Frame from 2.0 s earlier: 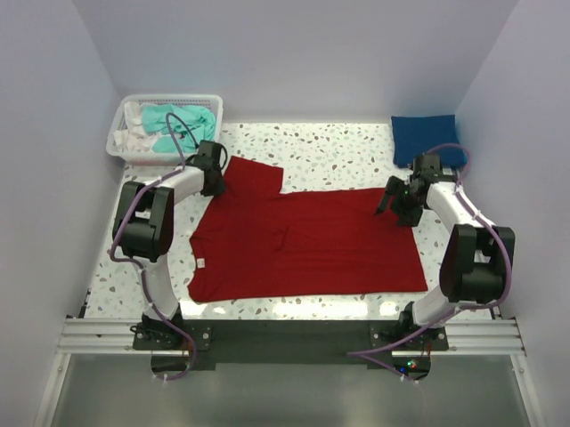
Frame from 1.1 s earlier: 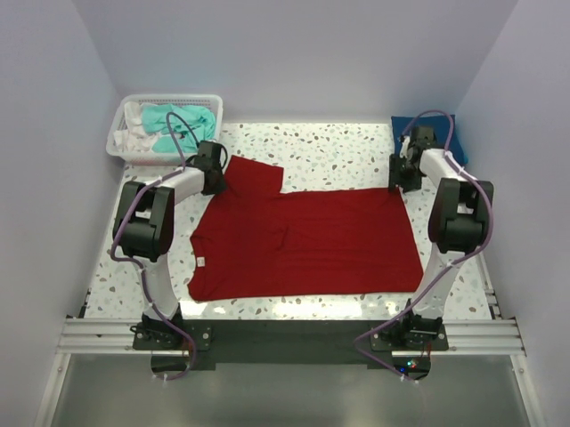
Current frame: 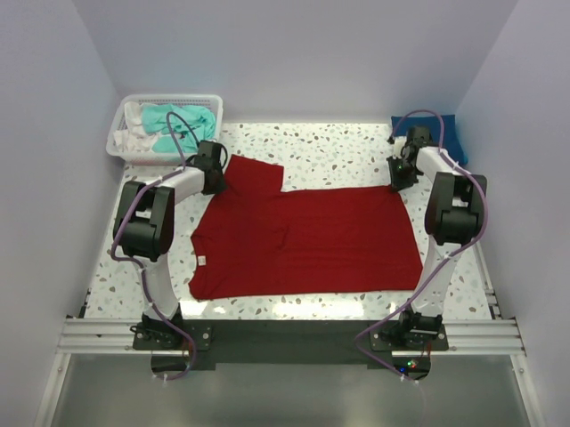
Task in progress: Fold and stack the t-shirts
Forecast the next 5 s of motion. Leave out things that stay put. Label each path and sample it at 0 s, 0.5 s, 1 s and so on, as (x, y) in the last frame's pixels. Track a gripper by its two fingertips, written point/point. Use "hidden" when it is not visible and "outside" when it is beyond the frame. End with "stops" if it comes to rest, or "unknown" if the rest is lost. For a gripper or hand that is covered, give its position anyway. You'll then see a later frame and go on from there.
robot's right gripper: (393, 191)/(395, 190) (387, 190)/(399, 189) (389, 189)/(404, 189) (396, 190)/(409, 190) (395, 189)/(406, 189) (391, 188)/(401, 186) (392, 186)/(401, 185) (394, 185)/(394, 185) (395, 192)/(395, 192) (403, 190)/(403, 190) (409, 189)/(410, 189)

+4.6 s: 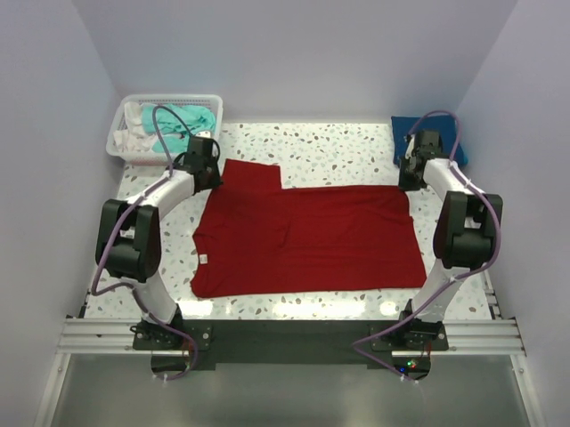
red t-shirt: (302, 237) (303, 240) (304, 243) (304, 247) (304, 251) stops
robot's left gripper: (215, 183)/(215, 183) (210, 187)/(210, 187) (206, 200)/(206, 200) (203, 210)/(204, 210) (203, 227)/(203, 227) (197, 229)/(207, 227) (198, 205)/(218, 199) (212, 197)/(223, 194) (221, 194)/(221, 194) (221, 190)/(221, 190) (222, 240)/(222, 240)
robot's right gripper: (404, 188)/(404, 188) (411, 189)/(411, 189) (415, 207)/(415, 207) (416, 218)/(416, 218) (412, 230)/(415, 231) (408, 218)/(426, 225) (349, 189)/(365, 193) (312, 204)/(327, 205) (316, 218)/(331, 218) (326, 215)/(342, 215) (332, 231)/(348, 229)

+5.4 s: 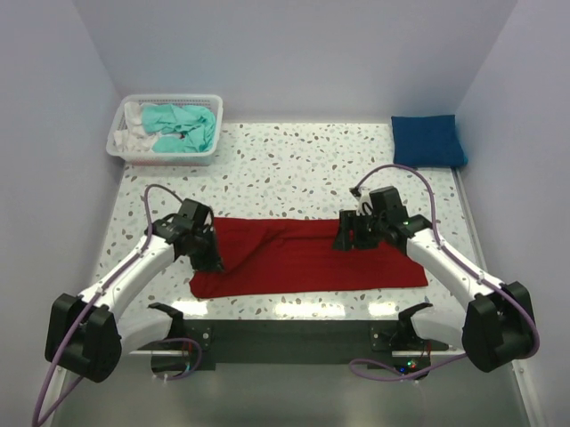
red t-shirt: (307, 255) (307, 256) (307, 256) (306, 257) (305, 258) (304, 258) (303, 258) (300, 255) (295, 250) stops
robot's left gripper: (224, 270)/(224, 270) (219, 280)/(220, 280) (211, 266)/(228, 260) (220, 240)/(220, 240) (216, 237)/(216, 237) (216, 237)/(216, 237) (215, 236)/(215, 236) (214, 232)/(214, 232) (199, 217)/(213, 213) (266, 200)/(288, 209) (305, 210)/(319, 221)
robot's right gripper: (333, 246)/(349, 245) (330, 247)/(346, 245) (312, 241)/(327, 239) (260, 234)/(271, 231) (247, 251)/(256, 247) (252, 265)/(260, 261) (267, 280)/(275, 274) (280, 277)/(289, 268) (346, 216)/(368, 216) (376, 215)/(400, 224) (372, 213)/(399, 222)

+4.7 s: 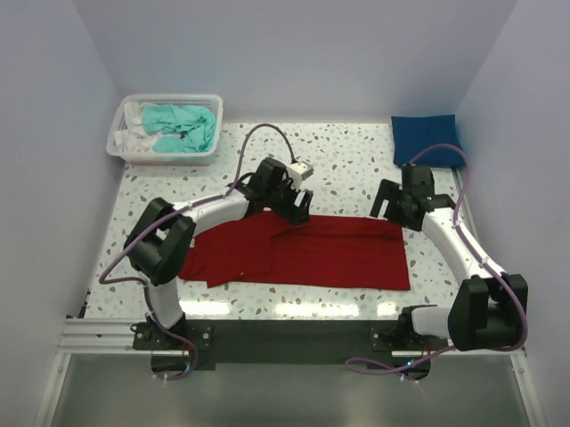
robot's left gripper: (291, 207)/(309, 219) (308, 218)/(320, 228) (309, 225)/(320, 233) (310, 231)/(319, 239) (312, 238)/(321, 247) (316, 245)/(324, 257) (320, 254)/(326, 269) (322, 260)/(329, 276) (321, 253)/(329, 268) (271, 211)/(287, 218) (206, 222)/(223, 220)
robot's right gripper: (373, 213)/(400, 222) (372, 213)/(399, 222) (373, 213)/(399, 222) (373, 213)/(399, 222) (373, 214)/(399, 223) (374, 219)/(401, 227) (375, 222)/(399, 230) (377, 205)/(400, 213) (370, 242)/(390, 252) (385, 233)/(401, 242) (402, 229)/(409, 234)

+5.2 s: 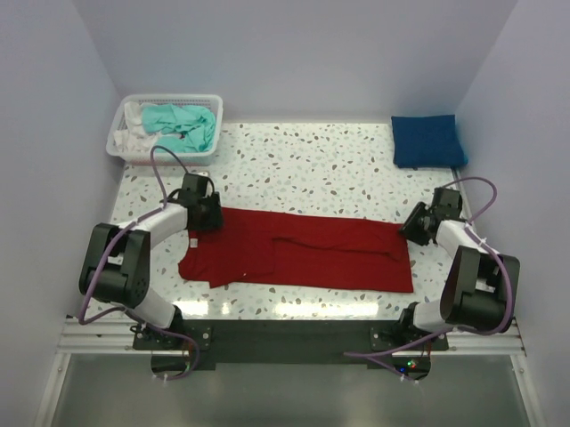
robot's left gripper: (204, 227)/(221, 224) (203, 226)/(220, 223) (200, 225)/(217, 221) (199, 224)/(216, 220) (199, 224)/(216, 220) (199, 224)/(216, 220) (199, 224)/(216, 221) (198, 224)/(215, 221) (197, 224)/(215, 221) (193, 225)/(215, 220) (209, 227)/(228, 224)
robot's right gripper: (399, 231)/(406, 235) (398, 232)/(402, 234) (405, 227)/(405, 227) (406, 221)/(411, 224) (406, 220)/(417, 229) (393, 241)/(401, 252) (395, 240)/(399, 248) (403, 246)/(403, 246) (406, 247)/(407, 248) (397, 221)/(409, 229) (351, 235)/(365, 237)

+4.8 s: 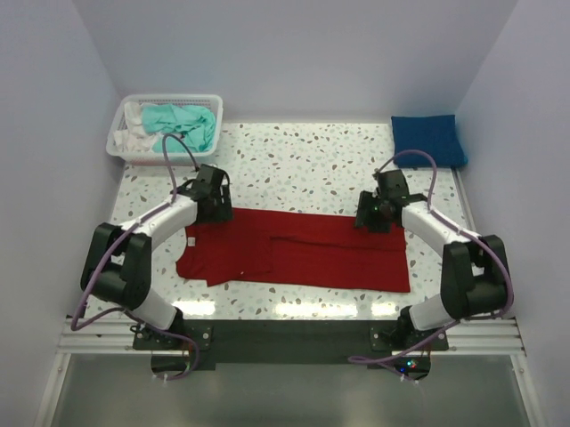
red t-shirt: (294, 248) (293, 243) (305, 244) (305, 244) (304, 233) (304, 217) (316, 202) stops
robot's left gripper: (205, 221)/(226, 218) (216, 215)/(235, 213) (259, 172)/(279, 174) (238, 148)/(267, 149) (197, 193)/(229, 191) (197, 209)/(229, 208) (215, 217)/(245, 218) (251, 245)/(277, 244) (269, 271)/(294, 271) (273, 275)/(293, 274) (278, 278)/(291, 278)
robot's right gripper: (355, 226)/(368, 229) (348, 237)/(363, 239) (328, 272)/(346, 272) (298, 215)/(313, 214) (261, 201)/(274, 202) (272, 157)/(285, 162) (297, 154)/(313, 159) (349, 230)/(367, 230) (361, 266)/(376, 267) (361, 272)/(368, 272) (359, 273)/(359, 273)

